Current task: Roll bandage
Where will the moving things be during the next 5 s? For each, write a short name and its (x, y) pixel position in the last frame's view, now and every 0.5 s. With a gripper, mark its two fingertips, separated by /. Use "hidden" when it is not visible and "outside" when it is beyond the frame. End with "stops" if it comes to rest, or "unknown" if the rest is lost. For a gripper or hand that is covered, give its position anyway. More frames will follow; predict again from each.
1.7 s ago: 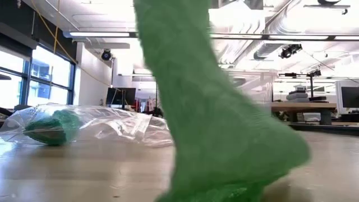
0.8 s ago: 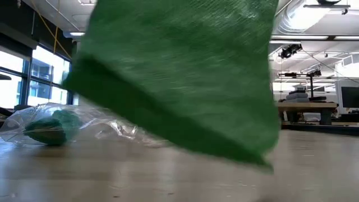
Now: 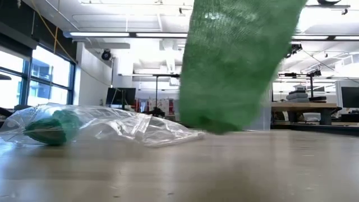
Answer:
green bandage: (236, 50) (283, 24) (309, 23) (306, 45) hidden hidden (313, 25) (304, 20) hidden hidden hidden
robot's left gripper: outside outside outside outside outside outside (293, 19)/outside (272, 55)/(278, 50) outside outside outside

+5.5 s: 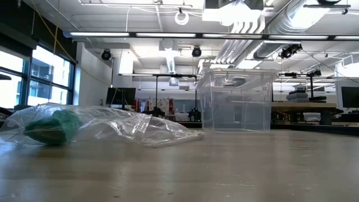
green bandage: hidden hidden hidden hidden hidden (261, 20) (259, 22) (278, 15) (269, 20) (269, 23) (237, 26)
robot's left gripper: outside outside outside outside outside outside outside (220, 9)/outside outside (260, 38)/(261, 37) (237, 71)/(237, 71)

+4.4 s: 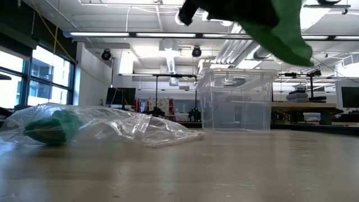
green bandage: (275, 22) (244, 26) (219, 28) hidden hidden hidden hidden hidden hidden hidden hidden
robot's left gripper: (275, 15)/(276, 15) (240, 72)/(240, 72) (213, 13)/(213, 13) outside outside outside outside outside outside outside outside

